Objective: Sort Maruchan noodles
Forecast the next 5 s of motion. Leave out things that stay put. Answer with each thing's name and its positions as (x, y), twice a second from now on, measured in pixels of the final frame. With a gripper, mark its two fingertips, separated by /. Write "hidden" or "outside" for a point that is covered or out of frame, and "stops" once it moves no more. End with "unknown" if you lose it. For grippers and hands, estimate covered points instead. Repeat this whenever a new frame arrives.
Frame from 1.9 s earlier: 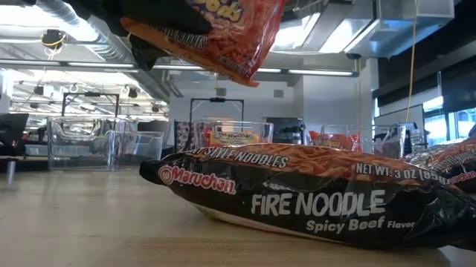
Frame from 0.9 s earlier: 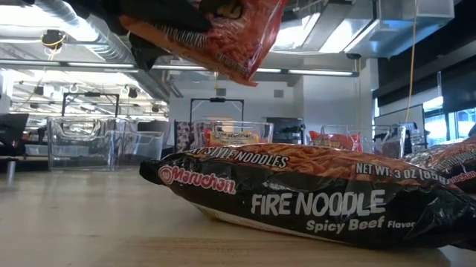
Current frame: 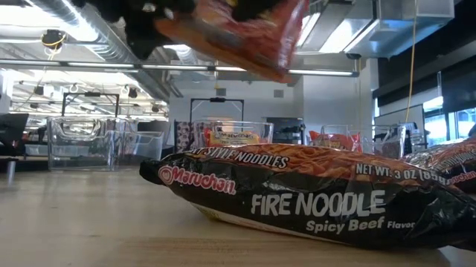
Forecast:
red Saucy Noods packet: (238, 24) (273, 50) (316, 77) (338, 99) (339, 125) (336, 142) (336, 147) stops
robot's left gripper: (198, 38)/(193, 8) (192, 59)/(179, 39) (202, 78)/(195, 66) (202, 89)/(199, 81) (204, 87)/(202, 78) (206, 84)/(204, 74) stops
robot's right gripper: (238, 27)/(236, 35) (278, 64)/(274, 68) (314, 85)/(312, 87) (339, 107)/(339, 108) (338, 132)/(337, 132) (334, 152)/(334, 152) (338, 158)/(337, 157) (337, 148)/(336, 146) (343, 139)/(342, 137) (344, 130)/(343, 129) (344, 119)/(344, 119)

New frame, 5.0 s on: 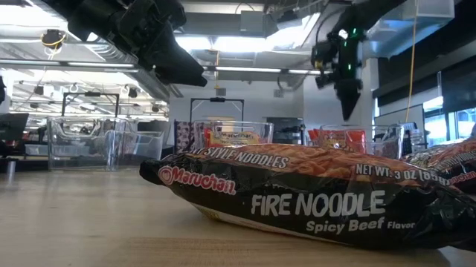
black Fire Noodle packet: (455, 168) (455, 168) (455, 168) (442, 170) (414, 174) (399, 175) (389, 175) (382, 175) stops
robot's left gripper: (206, 83)/(203, 73) (206, 83)/(203, 71) (195, 82)/(187, 65) (189, 85)/(183, 69) (192, 81)/(186, 63) (192, 80)/(186, 62) (192, 79)/(187, 61) stops
robot's right gripper: (344, 119)/(344, 119) (359, 71)/(359, 78) (456, 104)/(450, 112) (463, 136)/(452, 144) (395, 140)/(385, 146) outside/(471, 134) outside outside/(470, 130) outside (443, 84)/(425, 101) (440, 92)/(422, 114)

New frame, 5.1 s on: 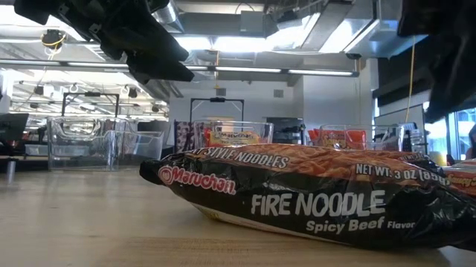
red Saucy Noods packet: (473, 179) (473, 181) (473, 182) (473, 182) (473, 182) (461, 157) (443, 169) (443, 169) (443, 169) (446, 173) (449, 176)
robot's left gripper: (193, 77)/(188, 58) (193, 77)/(187, 57) (193, 77)/(187, 58) (193, 77)/(187, 58) (193, 76)/(187, 58) (195, 72)/(189, 52) (199, 71)/(197, 54) (201, 68)/(199, 46) (257, 64)/(262, 37) (389, 94)/(428, 65) (430, 170)/outside
robot's right gripper: (454, 102)/(433, 124) (475, 150)/(444, 150) (474, 190)/(463, 175) (474, 198)/(471, 186) outside outside (452, 99)/(452, 99) outside outside outside outside

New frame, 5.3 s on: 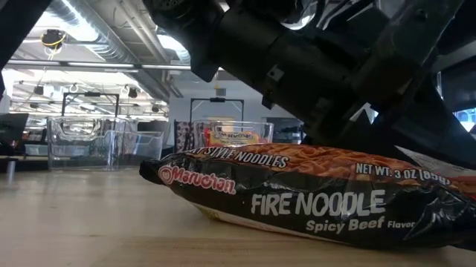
black Fire Noodle packet: (312, 196) (312, 196) (311, 196) (309, 198) (306, 199) (302, 202) stops
red Saucy Noods packet: (451, 178) (453, 177) (449, 173) (437, 165) (425, 157) (432, 149) (433, 114) (427, 40) (440, 9) (421, 1) (402, 4)
robot's left gripper: (429, 172)/outside (430, 173)/outside (458, 153)/outside (463, 148)/outside (469, 123)/outside (382, 83)/(421, 55) (327, 58)/(344, 49) (340, 27)/(346, 37) outside outside outside

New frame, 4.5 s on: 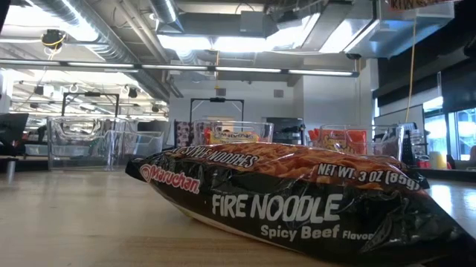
red Saucy Noods packet: (421, 1) (402, 4) (337, 58) (297, 103) (303, 104) (315, 98) (326, 96) (336, 97) (347, 98) (350, 116) (344, 140)
robot's left gripper: outside outside (292, 48)/(295, 44) (278, 95)/(282, 94) (296, 85)/(301, 81) (306, 80)/(310, 76) (304, 79)/(310, 74) (263, 64)/(266, 60) (265, 98)/(266, 93) (276, 87)/(277, 80) (278, 84)/(279, 77)
robot's right gripper: outside outside outside/(397, 11) (338, 69)/(332, 80) (316, 86)/(318, 92) (315, 96)/(314, 101) (314, 96)/(313, 97) (320, 85)/(320, 85) (345, 90)/(345, 90) (347, 116)/(347, 116) (343, 141)/(343, 141)

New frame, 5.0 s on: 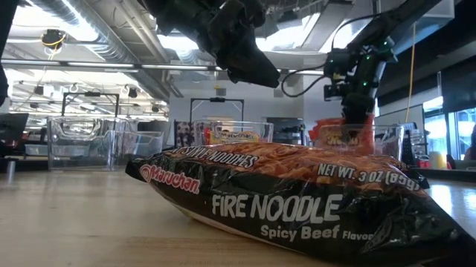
red Saucy Noods packet: (344, 140) (344, 148) (343, 149) (343, 149) (341, 151) stops
robot's left gripper: (278, 84)/(279, 77) (279, 82)/(279, 75) (280, 78)/(278, 70) (280, 78)/(278, 70) (281, 77)/(279, 68) (284, 74)/(282, 65) (298, 83)/(298, 73) (292, 82)/(300, 69) (292, 80)/(300, 65) (294, 78)/(301, 64) (298, 71)/(306, 56)
robot's right gripper: (343, 141)/(343, 141) (341, 150)/(341, 150) (343, 141)/(343, 139) (345, 141)/(346, 136) (347, 136)/(349, 132) (344, 86)/(344, 92) (414, 76)/(402, 92) outside outside outside outside/(460, 156)

